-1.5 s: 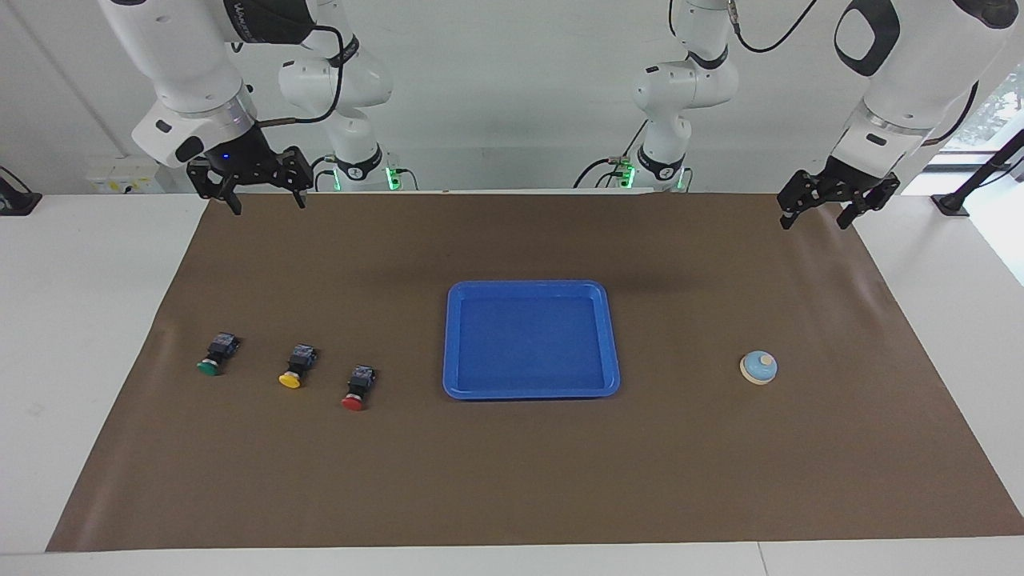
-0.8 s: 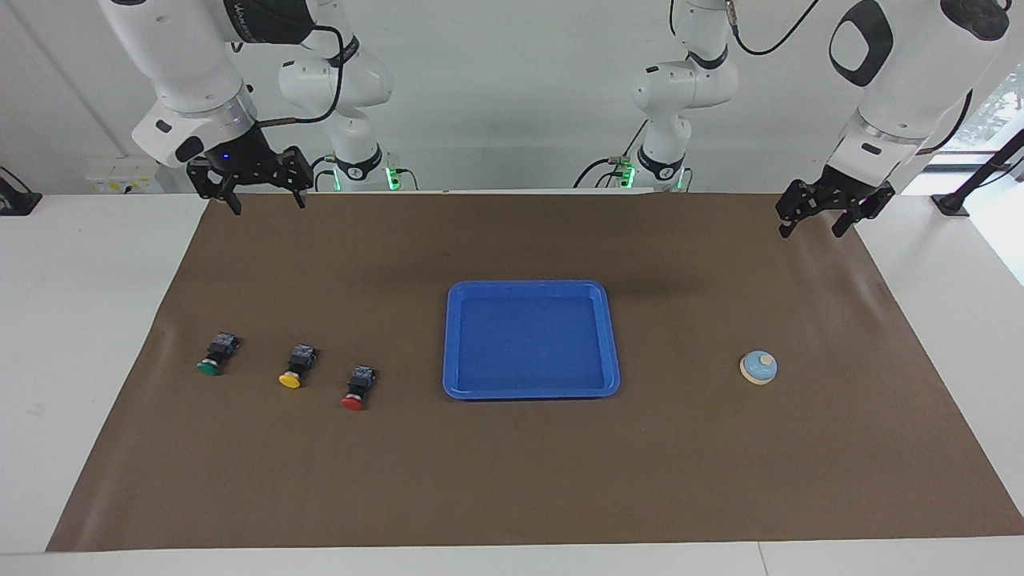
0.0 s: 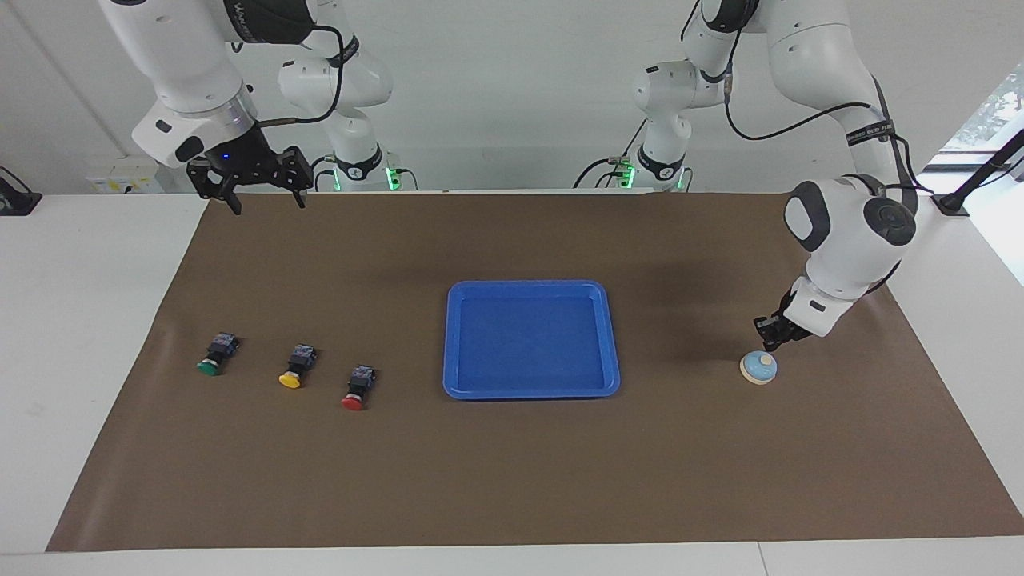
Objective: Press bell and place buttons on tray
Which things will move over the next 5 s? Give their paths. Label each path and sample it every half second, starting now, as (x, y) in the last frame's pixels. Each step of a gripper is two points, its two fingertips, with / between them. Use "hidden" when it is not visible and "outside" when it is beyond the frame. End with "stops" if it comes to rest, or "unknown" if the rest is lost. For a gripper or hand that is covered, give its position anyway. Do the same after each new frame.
robot's left gripper: (774, 346)/(775, 346) (775, 350)/(775, 350) (774, 361)/(774, 361) (774, 360)/(774, 360) (779, 297)/(812, 294) (786, 217)/(836, 212) (784, 216)/(834, 211) stops
robot's right gripper: (240, 209)/(300, 203) (240, 209)/(300, 203) (240, 209)/(300, 203) (240, 209)/(300, 203) (240, 209)/(300, 203) (240, 209)/(300, 203) (235, 209)/(295, 203) (233, 208)/(293, 203) (244, 233)/(303, 231) (306, 301)/(357, 304) (338, 360)/(384, 366)

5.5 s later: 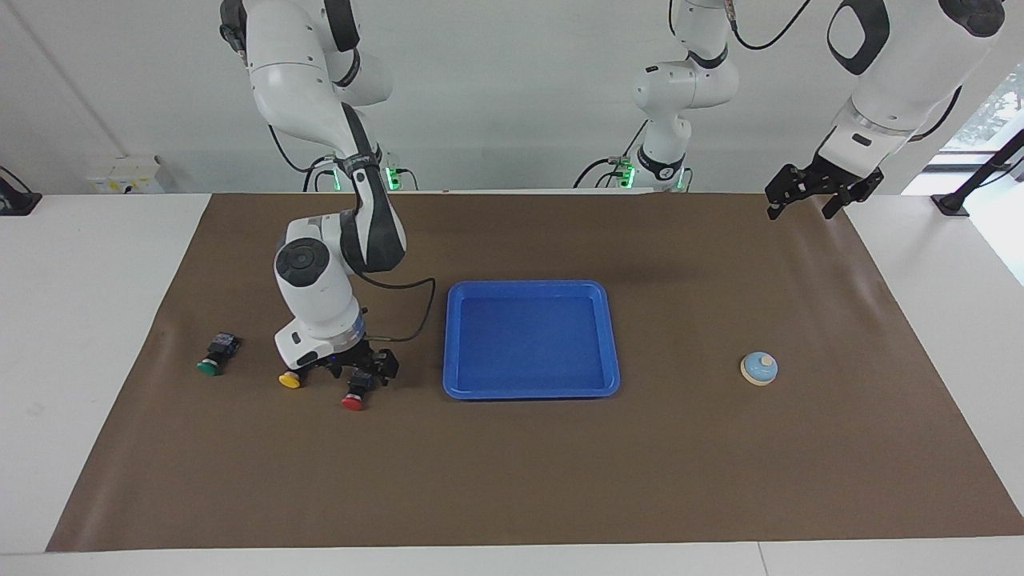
red push button: (358, 387) (358, 387) (361, 385) (369, 376) (442, 344) (474, 341) stops
robot's right gripper: (340, 375)/(384, 382) (339, 379)/(381, 386) (351, 383)/(371, 386) (355, 374)/(375, 377) (440, 331)/(461, 333) (469, 335)/(488, 337) (470, 336)/(489, 336) (443, 321)/(486, 330) (320, 326)/(366, 338) (261, 340)/(306, 350) (275, 351)/(317, 360)

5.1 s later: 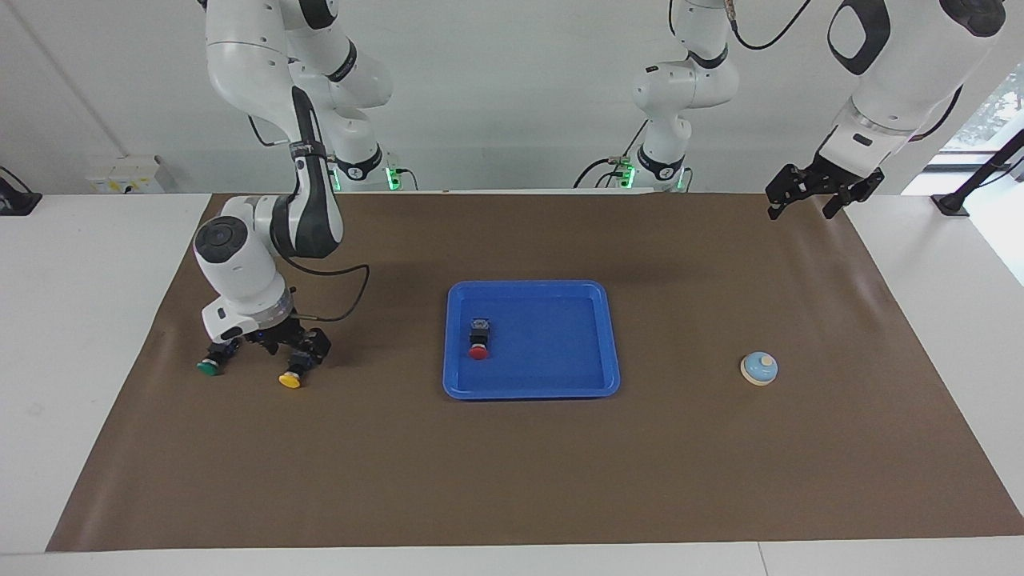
yellow push button: (298, 366) (298, 366) (301, 368) (350, 355) (454, 337) (518, 334) stops
robot's right gripper: (275, 352)/(318, 361) (287, 358)/(317, 363) (298, 360)/(317, 362) (343, 346)/(364, 348) (452, 326)/(473, 328) (512, 328)/(531, 329) (512, 331)/(531, 331) (503, 322)/(535, 324) (408, 314)/(455, 326) (272, 322)/(321, 332) (191, 326)/(237, 340)

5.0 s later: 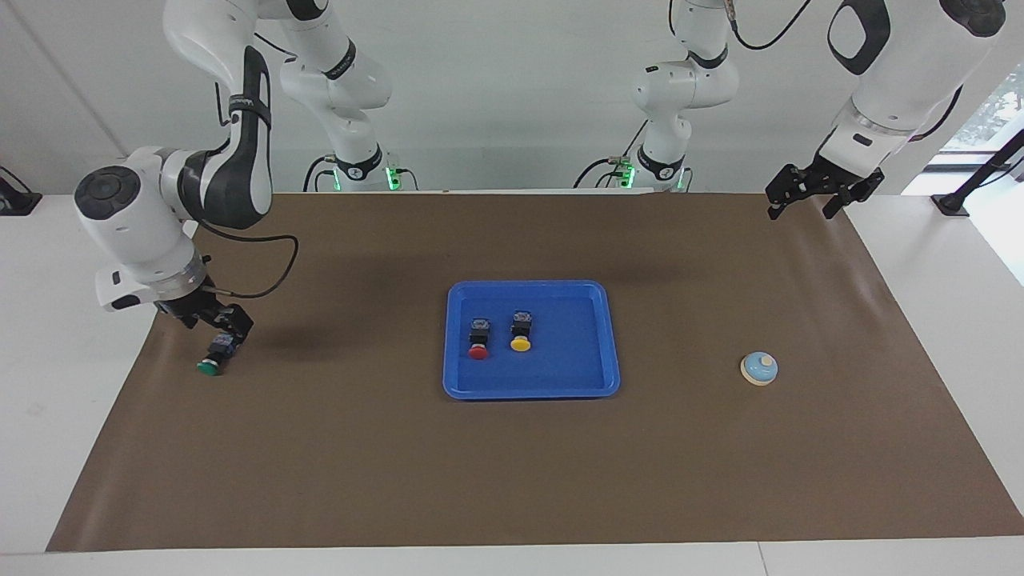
green push button: (218, 354) (218, 354) (218, 354) (219, 356) (236, 357) (290, 351) (430, 327) (525, 322) (563, 315) (570, 321) (568, 325)
robot's right gripper: (193, 325)/(239, 339) (193, 333)/(236, 346) (200, 348)/(240, 360) (207, 353)/(235, 360) (218, 357)/(236, 361) (277, 348)/(298, 352) (423, 321)/(444, 325) (516, 320)/(536, 324) (551, 315)/(570, 318) (558, 320)/(576, 323) (545, 316)/(583, 325)

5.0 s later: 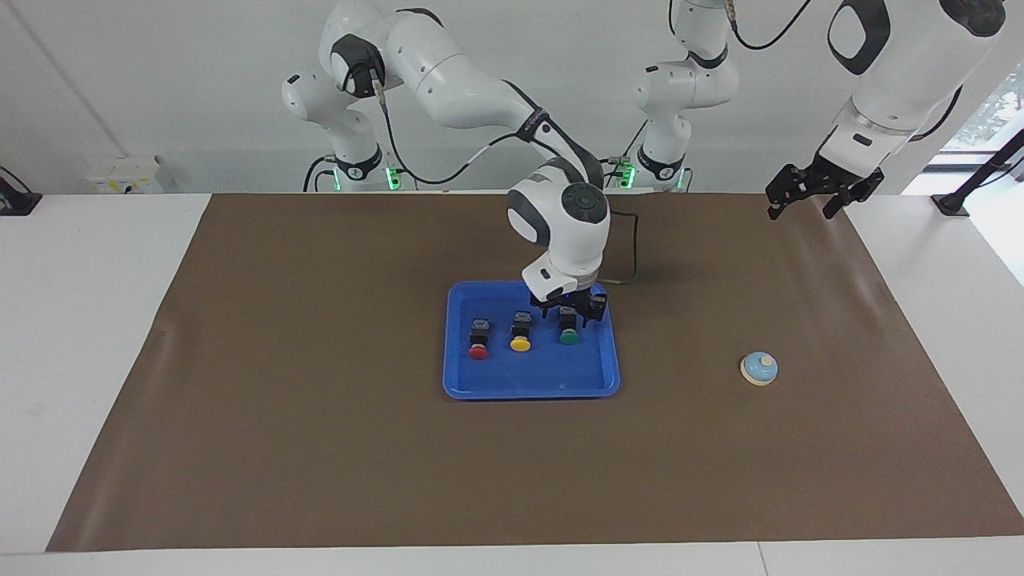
robot's left gripper: (777, 214)/(828, 211) (777, 214)/(828, 211) (777, 214)/(828, 211) (780, 226)/(820, 224) (783, 311)/(784, 311) (772, 347)/(773, 347) (779, 360)/(780, 360) (783, 367)/(783, 367) (823, 334)/(827, 333) (822, 235)/(868, 231) (804, 222)/(856, 218)
robot's right gripper: (547, 316)/(583, 325) (493, 312)/(537, 328) (365, 311)/(418, 318) (261, 299)/(320, 296) (216, 222)/(276, 221) stops

